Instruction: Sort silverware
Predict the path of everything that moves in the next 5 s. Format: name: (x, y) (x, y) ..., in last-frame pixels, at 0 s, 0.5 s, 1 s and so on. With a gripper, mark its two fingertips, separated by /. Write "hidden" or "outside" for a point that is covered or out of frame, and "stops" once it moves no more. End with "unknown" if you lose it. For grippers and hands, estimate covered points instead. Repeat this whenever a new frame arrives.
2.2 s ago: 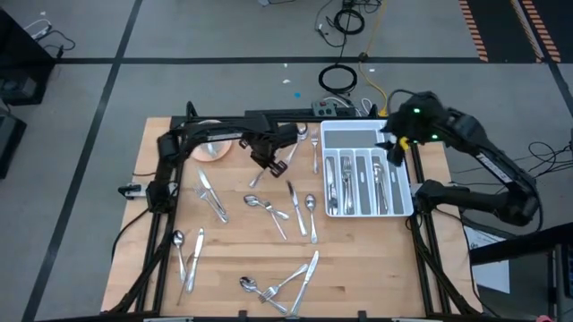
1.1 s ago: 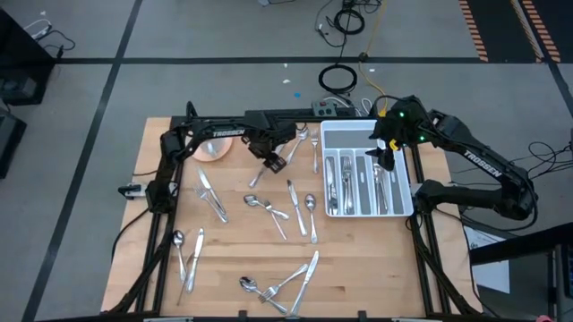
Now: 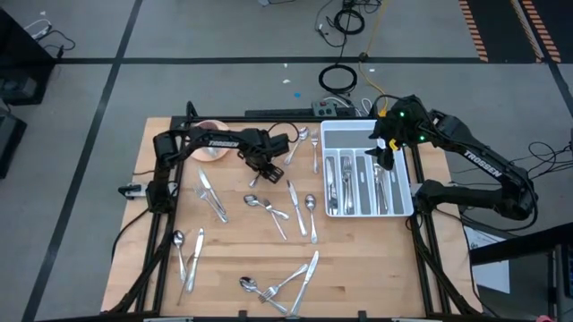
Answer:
silver table knife: (267, 167) (267, 168) (268, 169) (269, 172) (269, 172) (269, 172) (270, 173) (273, 175) (277, 180) (280, 190) (281, 194)
robot's left gripper: (258, 171)/(264, 176) (259, 177)/(260, 177) (260, 176)/(260, 176) (256, 160)/(258, 161) (239, 153)/(240, 154) (223, 168)/(225, 169) (212, 165)/(213, 167) (204, 162)/(206, 164) (199, 160)/(201, 162) stops
robot's right gripper: (364, 152)/(368, 138) (364, 152)/(368, 138) (364, 152)/(368, 138) (337, 152)/(339, 138) (290, 154)/(294, 142) (278, 175)/(272, 162) (269, 187)/(261, 177) (263, 184)/(259, 179) (271, 186)/(271, 186) (271, 196)/(271, 196) (281, 202)/(277, 193)

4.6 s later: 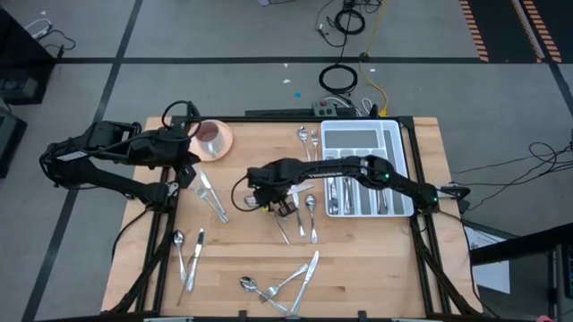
silver table knife: (280, 193) (281, 194) (280, 193) (279, 192) (279, 186) (278, 179) (283, 175) (309, 180) (336, 185) (347, 188) (337, 186)
robot's left gripper: (198, 158)/(199, 160) (198, 156)/(199, 158) (198, 154)/(199, 156) (197, 152)/(198, 154) (197, 152)/(198, 154) (197, 151)/(198, 153) (197, 151)/(198, 153) (197, 151)/(198, 153) (196, 145)/(198, 147) stops
robot's right gripper: (273, 197)/(273, 197) (281, 201)/(276, 190) (281, 200)/(278, 192) (280, 196)/(280, 196) (277, 187)/(277, 187) (273, 182)/(273, 182) (279, 172)/(279, 172) (308, 161)/(308, 161) (351, 174)/(351, 174) (342, 184)/(342, 184) (336, 186)/(336, 186)

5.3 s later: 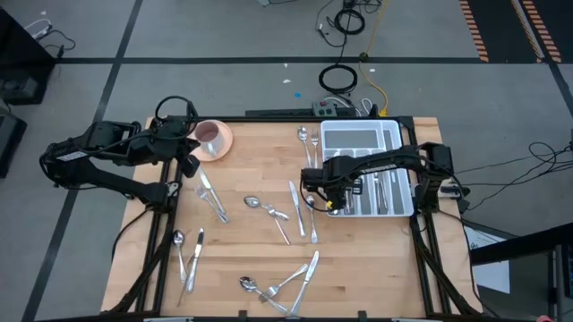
silver fork with wide handle: (283, 284) (283, 284) (283, 284) (283, 284) (283, 284) (283, 284) (284, 281) (286, 269) (287, 233) (329, 205) (344, 182)
large silver spoon: (261, 294) (261, 294) (261, 294) (261, 294) (261, 294) (261, 294) (263, 292) (272, 279) stops
robot's left gripper: (198, 142)/(199, 144) (197, 141)/(199, 143) (197, 140)/(199, 142) (210, 159)/(212, 161) (215, 170)/(217, 172) (216, 177)/(217, 179) (216, 177)/(217, 178) (216, 176)/(217, 178) (216, 176)/(217, 178) (222, 172)/(223, 174) (250, 154)/(251, 155)
robot's right gripper: (333, 188)/(333, 188) (334, 190)/(329, 188) (328, 179)/(325, 171) (315, 224)/(310, 216) (307, 270)/(299, 261) (288, 286)/(282, 276) (290, 273)/(289, 271) (291, 267)/(291, 267) (284, 232)/(284, 232) (310, 198)/(310, 198) (340, 177)/(340, 177)

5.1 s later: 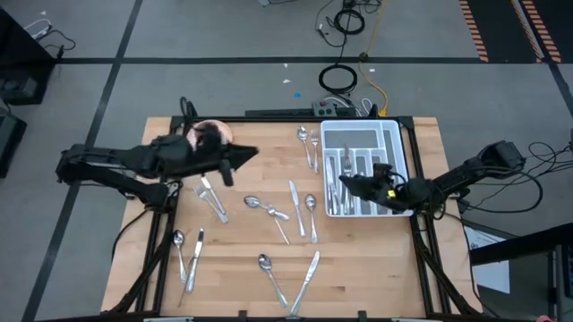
silver fork with wide handle: (346, 177) (346, 174) (345, 177) (345, 182) (345, 181) (345, 183) (345, 185) (343, 191) (340, 191) (338, 185) (338, 172)
robot's left gripper: (260, 149)/(261, 150) (316, 155)/(316, 156) (324, 159)/(323, 161) (322, 149)/(321, 150) (325, 161)/(322, 164) (328, 150)/(323, 159) (344, 158)/(340, 171) (340, 156)/(335, 169) (340, 160)/(338, 165) (339, 160)/(339, 161) (340, 148)/(340, 149)
robot's right gripper: (341, 177)/(341, 177) (341, 182)/(341, 182) (342, 188)/(342, 188) (343, 192)/(342, 192) (343, 189)/(343, 189) (345, 190)/(345, 190) (341, 193)/(341, 193) (340, 200)/(340, 200) (339, 199)/(339, 199) (333, 195)/(331, 193) (335, 193)/(332, 187)

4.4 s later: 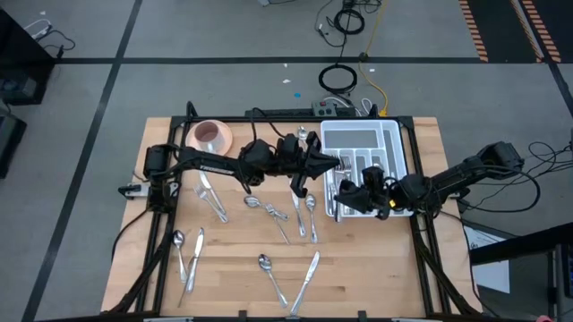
silver fork with wide handle: (338, 188) (338, 174) (339, 167) (342, 185) stops
robot's left gripper: (339, 162)/(339, 162) (341, 151)/(341, 151) (339, 143)/(339, 143) (345, 165)/(345, 166) (352, 169)/(352, 169) (348, 164)/(348, 164) (349, 170)/(349, 170) (347, 166)/(351, 168) (347, 146)/(349, 148) (337, 141)/(334, 146) (303, 157)/(301, 165)
robot's right gripper: (335, 197)/(333, 196) (329, 194)/(327, 189) (366, 181)/(362, 177) (372, 175)/(368, 171) (372, 176)/(368, 171) (372, 176)/(368, 171) (372, 177)/(368, 171) (372, 177)/(368, 171) (361, 188)/(364, 183) (355, 192)/(359, 188) (352, 176)/(352, 176)

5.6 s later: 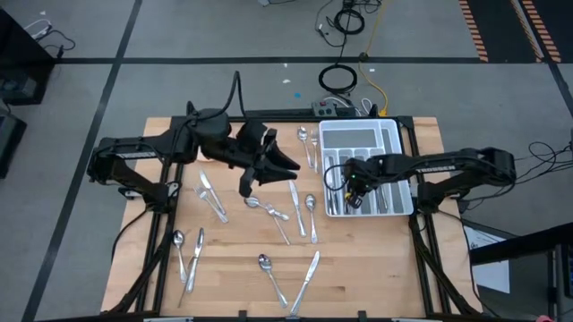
robot's left gripper: (300, 168)/(297, 176) (299, 169)/(296, 178) (299, 168)/(297, 177) (300, 168)/(297, 176) (300, 168)/(297, 176) (300, 168)/(297, 176) (300, 168)/(297, 176) (300, 166)/(297, 175) (300, 164)/(298, 173) (281, 177)/(282, 187) (257, 229)/(255, 237)
robot's right gripper: (351, 189)/(351, 189) (349, 198)/(349, 198) (343, 207)/(343, 207) (345, 203)/(345, 203) (345, 203)/(345, 203) (347, 204)/(347, 204) (347, 196)/(347, 196) (347, 189)/(347, 189) (346, 172)/(346, 172) (346, 201)/(346, 201) (356, 230)/(356, 229)

